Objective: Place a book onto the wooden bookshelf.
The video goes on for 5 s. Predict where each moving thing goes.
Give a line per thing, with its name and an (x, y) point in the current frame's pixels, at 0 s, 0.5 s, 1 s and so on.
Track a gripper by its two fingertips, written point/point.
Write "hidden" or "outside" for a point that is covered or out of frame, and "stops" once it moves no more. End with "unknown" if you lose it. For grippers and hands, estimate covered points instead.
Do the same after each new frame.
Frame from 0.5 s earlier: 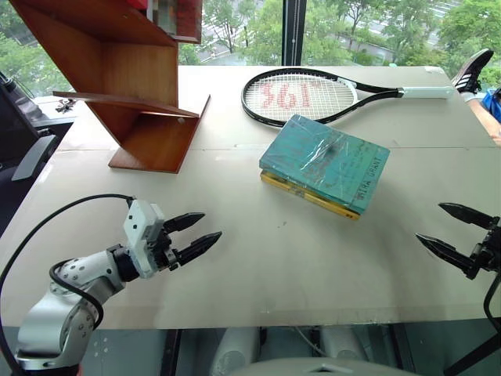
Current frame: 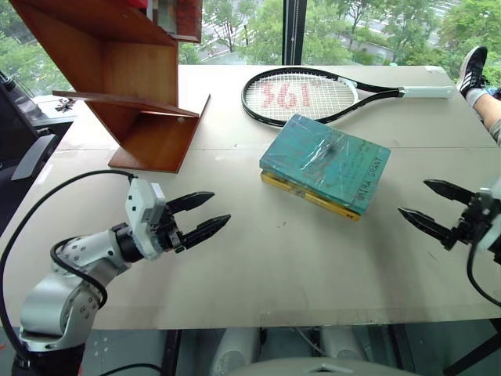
teal book: (325, 161) (324, 158) (323, 154) (301, 173) (305, 174) (307, 175) (311, 174) (308, 174) (283, 161) (234, 88) (172, 9)
left gripper: (214, 193)/(231, 215) (222, 199)/(238, 223) (229, 204)/(246, 231) (227, 204)/(244, 230) (224, 213)/(241, 222) (261, 194)/(269, 191) (285, 187)/(292, 180) (287, 185)/(291, 179) (260, 175)/(264, 171) (202, 109)/(209, 115) (136, 14)/(143, 26)
right gripper: (423, 181)/(398, 208) (392, 165)/(376, 185) (360, 150)/(355, 162) (333, 160)/(333, 168) (395, 169)/(386, 197) (410, 169)/(398, 210) (416, 172)/(400, 216) (415, 174)/(398, 217) (412, 149)/(392, 192) (404, 106)/(386, 145) (392, 108)/(380, 150)

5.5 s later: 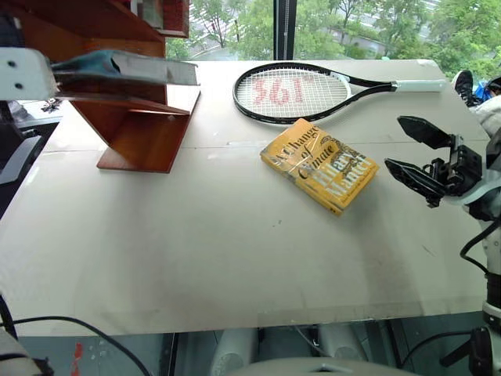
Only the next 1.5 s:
teal book: (110, 69) (110, 84) (111, 89) (111, 91)
left gripper: (102, 60)/(106, 76) (106, 69)/(110, 90) (99, 46)/(117, 96) (233, 162)/(248, 186)
right gripper: (397, 118)/(384, 161) (402, 117)/(388, 159) (413, 114)/(398, 157) (415, 148)/(394, 180)

